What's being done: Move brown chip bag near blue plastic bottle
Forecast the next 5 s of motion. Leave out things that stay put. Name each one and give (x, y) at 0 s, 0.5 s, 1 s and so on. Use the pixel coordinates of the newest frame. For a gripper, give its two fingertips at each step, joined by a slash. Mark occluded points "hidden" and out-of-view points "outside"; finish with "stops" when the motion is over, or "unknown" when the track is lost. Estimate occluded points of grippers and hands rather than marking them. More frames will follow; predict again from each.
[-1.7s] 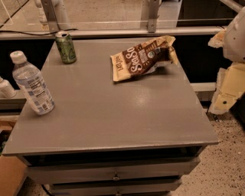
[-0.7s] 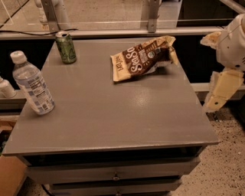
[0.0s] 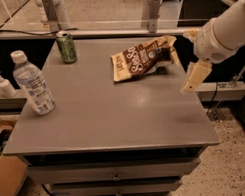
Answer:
brown chip bag: (143, 59) (143, 59) (143, 59) (143, 59) (142, 59) (142, 60) (140, 62) (131, 72) (115, 83) (105, 89) (104, 88)
robot gripper: (184, 91)/(184, 34) (172, 78)/(176, 27) (165, 71)/(170, 27) (161, 66)/(165, 33) (160, 59)/(162, 46) (160, 58)/(161, 51) (158, 59)/(158, 54) (150, 64)/(150, 58) (136, 70)/(137, 63) (127, 73)/(129, 66) (125, 74)/(126, 67)

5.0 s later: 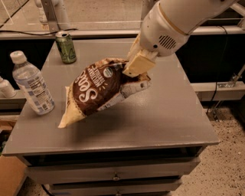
brown chip bag: (104, 88) (97, 90) (90, 93) (84, 100) (82, 103) (104, 96) (111, 93) (109, 96) (105, 103) stops
robot gripper: (125, 74)/(126, 67) (118, 77)/(119, 70) (110, 80)/(112, 74) (106, 88)/(107, 81) (103, 91)/(105, 85) (124, 97)/(126, 89) (131, 98)/(133, 91) (131, 102)/(133, 89) (135, 117)/(140, 74) (134, 115)/(139, 72) (141, 109)/(146, 63)

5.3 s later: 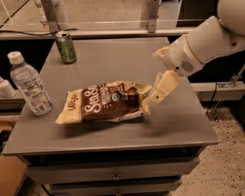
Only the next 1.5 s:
robot gripper: (147, 103)/(154, 56) (162, 99)/(167, 47) (172, 99)/(175, 47) (178, 100)/(180, 49)

